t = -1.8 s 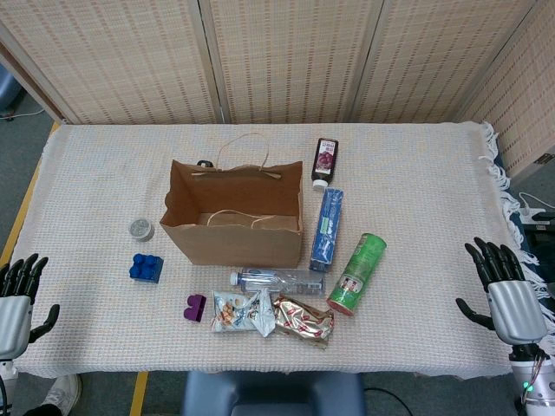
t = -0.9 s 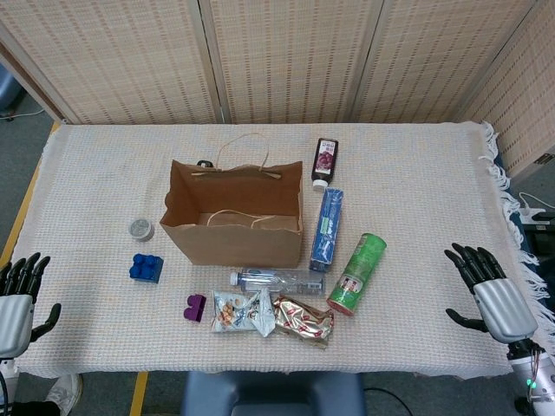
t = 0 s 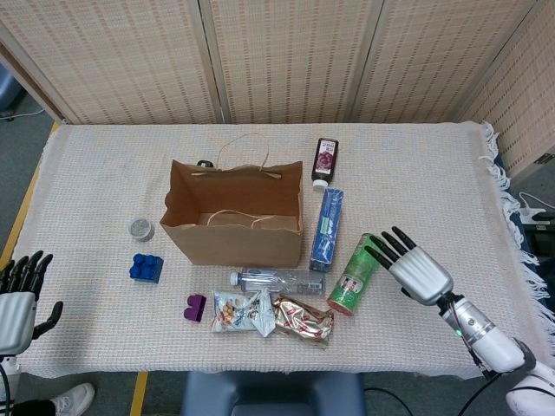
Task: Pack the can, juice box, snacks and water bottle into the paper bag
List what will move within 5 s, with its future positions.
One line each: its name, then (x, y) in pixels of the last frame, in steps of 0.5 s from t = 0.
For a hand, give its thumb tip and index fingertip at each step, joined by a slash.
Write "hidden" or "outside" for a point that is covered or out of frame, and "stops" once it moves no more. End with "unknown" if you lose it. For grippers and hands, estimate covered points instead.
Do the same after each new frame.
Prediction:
green chip can: (356, 274) (356, 274) (356, 274) (359, 274) (377, 268) (414, 199) (433, 114) (343, 114) (275, 141) (268, 160) (273, 169)
right robot hand: (402, 289)/(366, 248) (380, 293)/(343, 252) (370, 291)/(338, 257) (364, 290)/(336, 262) (378, 285)/(356, 255) (411, 224)/(399, 183) (410, 167)/(395, 108) (339, 156)/(310, 102) (289, 165)/(250, 126) (286, 176)/(244, 148) (299, 176)/(255, 147)

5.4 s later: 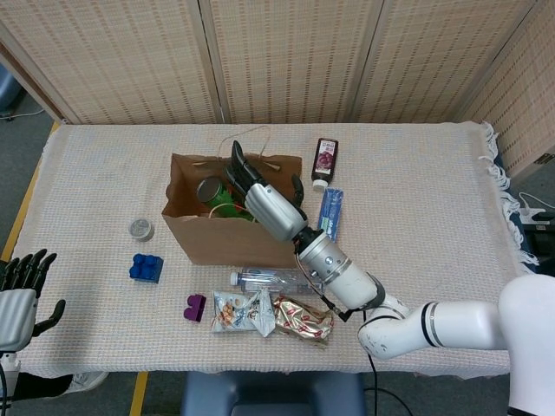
green chip can: (227, 203) (215, 217) stops
blue and orange box: (326, 230) (326, 230) (326, 230) (326, 230) (326, 230) (327, 230) (330, 231) (356, 232) (394, 194) (390, 138) (289, 163)
right robot hand: (295, 176)/(236, 142) (323, 201)/(285, 156) (349, 247)/(318, 213) (357, 258)/(330, 230) (336, 256)/(312, 230) (330, 256)/(307, 230) (328, 259)/(303, 234) (348, 261)/(331, 234) (393, 228)/(376, 188) (392, 184)/(378, 127) (302, 206)/(285, 151)

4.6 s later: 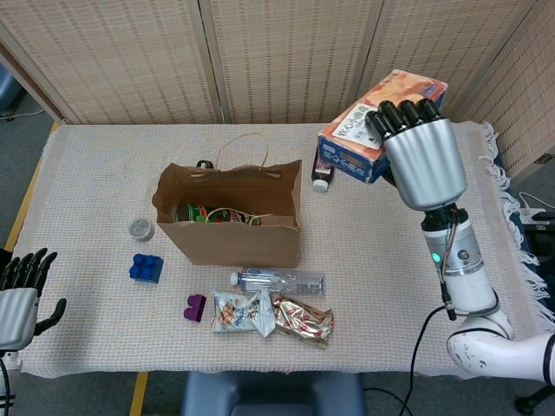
blue and orange box: (382, 127) (265, 172) (242, 188) (228, 206) (242, 214) (264, 212) (268, 212) (266, 208) stops
right robot hand: (384, 176)/(370, 116) (281, 214)/(264, 159) (259, 225)/(243, 174) (246, 238)/(231, 191) (251, 241)/(237, 190) (283, 227)/(275, 164) (338, 242)/(330, 181) (349, 296)/(322, 246) (332, 331)/(289, 294) (326, 340)/(284, 312) (313, 339)/(280, 315)

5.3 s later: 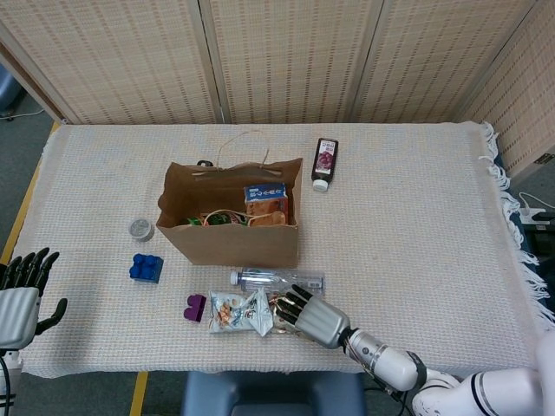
gold foil snack packet: (297, 318) (297, 317) (305, 309) (296, 280) (272, 226) (247, 182) (241, 180) (250, 190) (261, 198) hidden hidden
right robot hand: (305, 335)/(277, 313) (305, 333)/(290, 317) (317, 326)/(300, 306) (320, 307)/(296, 278) (299, 259)/(276, 224) (273, 217)/(253, 180) (263, 210)/(244, 176) (273, 209)/(250, 167) (285, 204)/(258, 151) (269, 217)/(240, 161) (272, 294)/(225, 263)

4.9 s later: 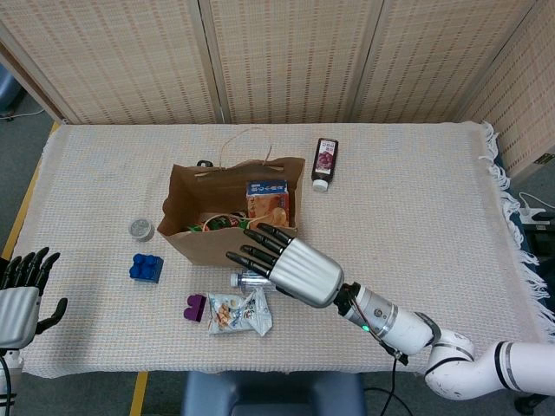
pale blue snack packet: (239, 312) (239, 312) (239, 312) (238, 312) (236, 315) (231, 310) (226, 298) (218, 245) (234, 200) (250, 193) (258, 209)
right robot hand: (277, 288)/(227, 254) (253, 321)/(215, 297) (234, 334)/(202, 315) (228, 328)/(206, 309) (222, 328)/(209, 315) (223, 325)/(209, 311) (233, 315)/(215, 295) (229, 265)/(214, 238) (243, 220)/(233, 191) (258, 210)/(245, 173) (268, 216)/(249, 162)

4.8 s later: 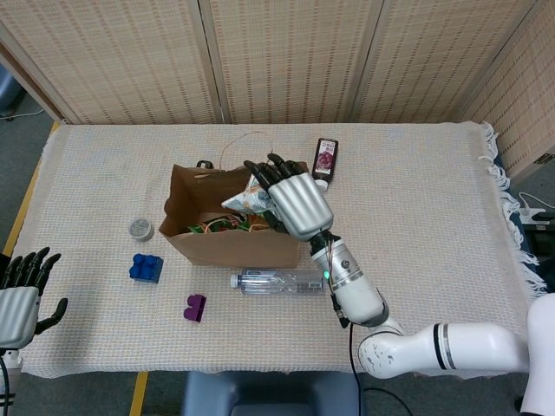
blue and orange box: (267, 206) (268, 202) (268, 202) (260, 215) (264, 207) (266, 205) stops
pale blue snack packet: (255, 198) (262, 225) (263, 224) (250, 248) (251, 242) (255, 236) (258, 231) stops
clear water bottle: (278, 282) (278, 282) (278, 282) (277, 290) (278, 294) (278, 294) (278, 294) (278, 294) (278, 294) (285, 297) (268, 296)
right robot hand: (265, 213)/(245, 163) (274, 219)/(255, 160) (323, 268)/(296, 221) (311, 301)/(277, 258) (310, 290)/(279, 244) (317, 301)/(284, 257) (318, 311)/(283, 269) (297, 319)/(262, 280) (290, 315)/(258, 276) (288, 313)/(264, 280) (271, 311)/(249, 278)

